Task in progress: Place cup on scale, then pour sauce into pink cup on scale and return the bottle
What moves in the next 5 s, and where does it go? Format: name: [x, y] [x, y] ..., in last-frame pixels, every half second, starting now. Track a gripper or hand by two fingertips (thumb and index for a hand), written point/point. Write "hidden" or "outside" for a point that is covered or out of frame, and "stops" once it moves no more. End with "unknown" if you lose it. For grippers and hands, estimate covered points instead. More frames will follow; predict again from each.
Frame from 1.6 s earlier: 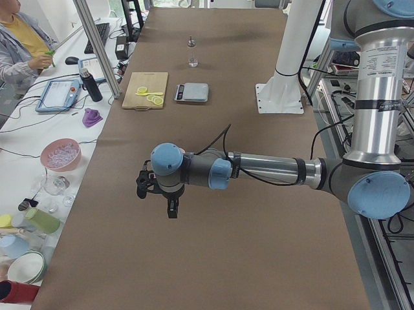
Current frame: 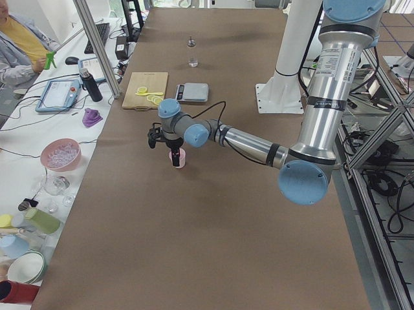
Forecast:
pink cup: [177, 158] [176, 153] [175, 149] [174, 145] [179, 127] [185, 107] [191, 87] [192, 82] [193, 82] [193, 83] hidden
robot's left gripper: [177, 166]/[177, 150] [175, 169]/[175, 154] [177, 166]/[178, 157] [174, 151]/[174, 151] [177, 109]/[177, 108] [189, 84]/[189, 83] [190, 83]/[190, 82] [192, 87]/[193, 84] [187, 85]/[190, 75] [183, 89]/[185, 77] [177, 112]/[181, 98]

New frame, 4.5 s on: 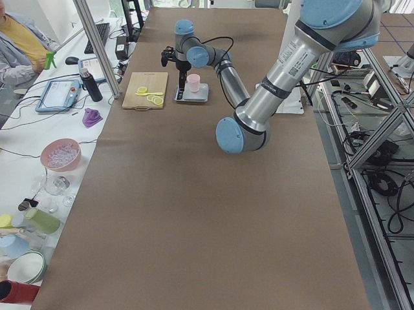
robot's left gripper: [182, 91]/[184, 79] [177, 115]/[181, 101] [171, 136]/[177, 122] [166, 142]/[174, 129] [162, 147]/[171, 134] [161, 146]/[170, 133] [160, 145]/[169, 132] [159, 143]/[168, 130] [159, 142]/[167, 129] stops
robot's right gripper: [211, 2]/outside [211, 7]/[208, 4] [211, 13]/[206, 10] [207, 21]/[201, 18] [201, 27]/[193, 25] [198, 36]/[189, 33] [196, 45]/[187, 43] [196, 50]/[187, 48] [196, 52]/[187, 50] [196, 51]/[186, 48] [198, 56]/[188, 53]

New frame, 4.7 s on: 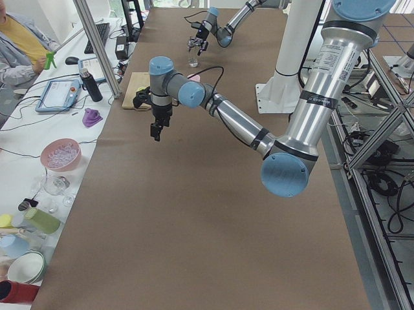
person's hand: [43, 59]/[47, 61] [43, 59]/[47, 61] [43, 59]/[47, 61] [43, 59]/[47, 61] [43, 59]/[47, 61] [43, 59]/[47, 61] [43, 59]/[47, 61] [38, 52]/[41, 55] [26, 39]/[27, 41] [15, 25]/[14, 27] [7, 15]/[5, 18]
robot's right gripper: [197, 53]/[187, 50] [197, 56]/[188, 53] [191, 55]/[185, 52] [189, 54]/[183, 51] [188, 53]/[182, 50] [184, 52]/[179, 48] [185, 51]/[180, 45] [195, 56]/[190, 48] [200, 61]/[193, 53] [200, 61]/[193, 53] [195, 62]/[189, 54]

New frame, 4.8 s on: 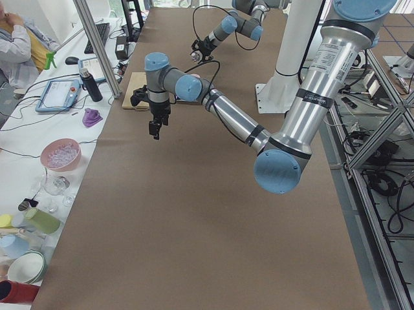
robot's right gripper: [197, 61]/[190, 53] [195, 61]/[188, 54] [196, 57]/[188, 51] [195, 53]/[187, 48] [194, 55]/[186, 50] [193, 55]/[184, 51] [191, 53]/[182, 49] [191, 53]/[182, 49] [191, 58]/[184, 51] [194, 59]/[187, 51] [193, 57]/[187, 49]

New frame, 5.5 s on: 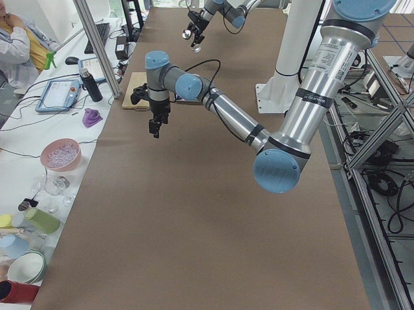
robot's right gripper: [190, 45]/[185, 39] [190, 38]/[186, 33] [189, 40]/[184, 36] [189, 44]/[184, 41] [190, 45]/[185, 41] [193, 45]/[188, 41] [195, 45]/[189, 41] [198, 44]/[189, 39] [204, 39]/[195, 34] [206, 26]/[198, 21] [198, 17]/[191, 13]

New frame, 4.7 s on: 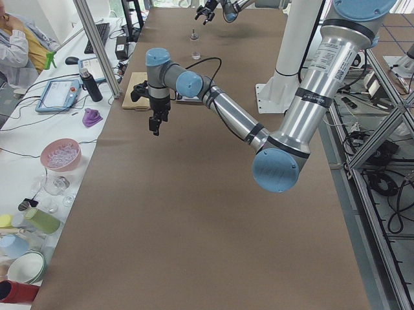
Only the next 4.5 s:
person's hand: [8, 17]/[6, 21] [9, 19]/[7, 22] [9, 20]/[7, 24] [17, 29]/[16, 33] [33, 48]/[36, 52] [42, 58]/[47, 61] [17, 25]/[19, 22] [5, 7]/[7, 1] [8, 8]/[12, 0] [10, 8]/[14, 0]
robot's left gripper: [157, 135]/[165, 122] [158, 136]/[166, 123] [160, 141]/[168, 127] [163, 145]/[170, 132] [164, 149]/[171, 135] [163, 153]/[169, 139] [158, 165]/[164, 148] [152, 192]/[163, 174] [165, 208]/[174, 187] [166, 209]/[175, 188]
robot's right gripper: [202, 22]/[194, 17] [196, 13]/[191, 10] [192, 7]/[190, 4] [193, 9]/[194, 7] [196, 13]/[198, 8] [203, 12]/[203, 6] [203, 6]/outside stops

